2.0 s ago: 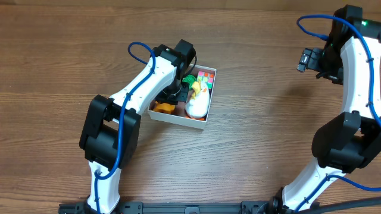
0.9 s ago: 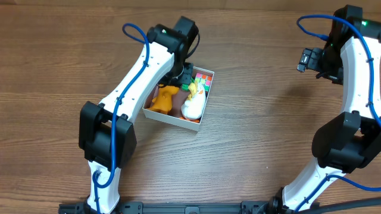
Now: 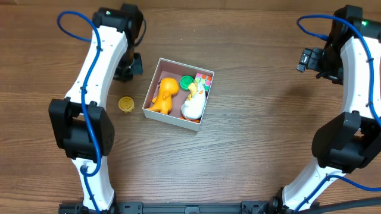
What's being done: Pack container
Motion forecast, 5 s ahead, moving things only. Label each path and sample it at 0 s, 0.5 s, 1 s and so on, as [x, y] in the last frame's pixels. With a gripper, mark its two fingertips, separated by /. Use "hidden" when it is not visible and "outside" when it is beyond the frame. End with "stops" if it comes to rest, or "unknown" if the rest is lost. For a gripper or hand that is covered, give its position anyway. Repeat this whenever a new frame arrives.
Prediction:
white cardboard box: [179, 95] [179, 95] [185, 96] stops
orange dinosaur toy: [165, 96] [165, 96] [170, 99] stops
white plush duck: [194, 101] [194, 101] [200, 101] stops
robot's left gripper: [124, 82]/[124, 82] [138, 94]/[139, 94] [154, 97]/[154, 97] [156, 98]/[157, 98] [138, 86]/[145, 86] [109, 91]/[136, 88] [106, 104]/[137, 103] [96, 114]/[126, 111] [103, 113]/[131, 113] [107, 95]/[135, 97] [112, 102]/[139, 105]

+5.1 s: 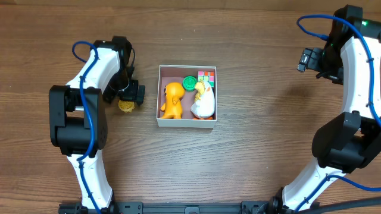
yellow round toy: [126, 105] [126, 105] [126, 105] [126, 105] [125, 105] [124, 105] [124, 104] [125, 91] [147, 80] [167, 75] hidden
robot's left gripper: [112, 104]/[139, 106] [113, 105]/[140, 105] [113, 106]/[140, 106] [113, 108]/[139, 109] [116, 109]/[135, 109] [118, 109]/[133, 109] [119, 107]/[133, 107] [121, 100]/[134, 100] [134, 73]/[148, 74] [172, 78]/[185, 83] [178, 87]/[190, 92]

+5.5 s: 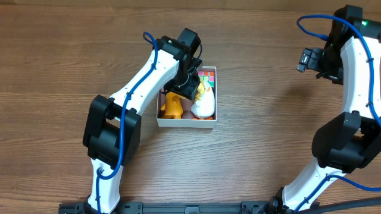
robot's left gripper: [180, 92]/[193, 97] [180, 91]/[193, 96] [177, 95]/[192, 101] [180, 85]/[196, 91] [158, 56]/[187, 66] [127, 48]/[163, 59] [96, 81]/[139, 90] [96, 126]/[134, 131] [97, 150]/[133, 152] stops

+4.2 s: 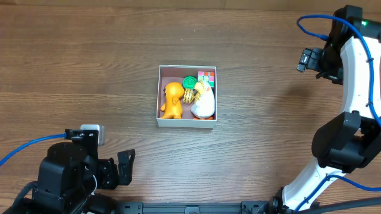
robot's left gripper: [98, 151]/[133, 153] [98, 153]/[133, 155] [100, 138]/[136, 144] [113, 120]/[146, 129] [111, 120]/[143, 132] [96, 122]/[130, 128] [88, 118]/[124, 123] [92, 113]/[126, 118] [93, 112]/[127, 118] [95, 116]/[128, 121] [95, 116]/[128, 121]

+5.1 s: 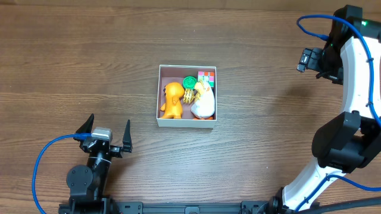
robot's right gripper: [302, 72]/[332, 81] [302, 72]/[332, 81] [302, 72]/[332, 81] [304, 67]/[333, 76] [304, 58]/[334, 67] [308, 30]/[343, 39] [302, 73]/[340, 78] [285, 101]/[324, 96] [277, 109]/[314, 102] [277, 117]/[315, 109] [270, 115]/[305, 108]

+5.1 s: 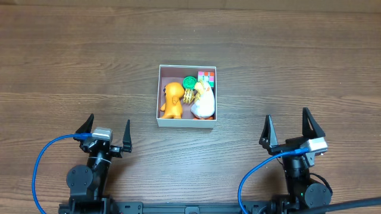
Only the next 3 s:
robot's right gripper: [269, 115]/[304, 109] [265, 116]/[298, 110] [258, 120]/[288, 116] stops

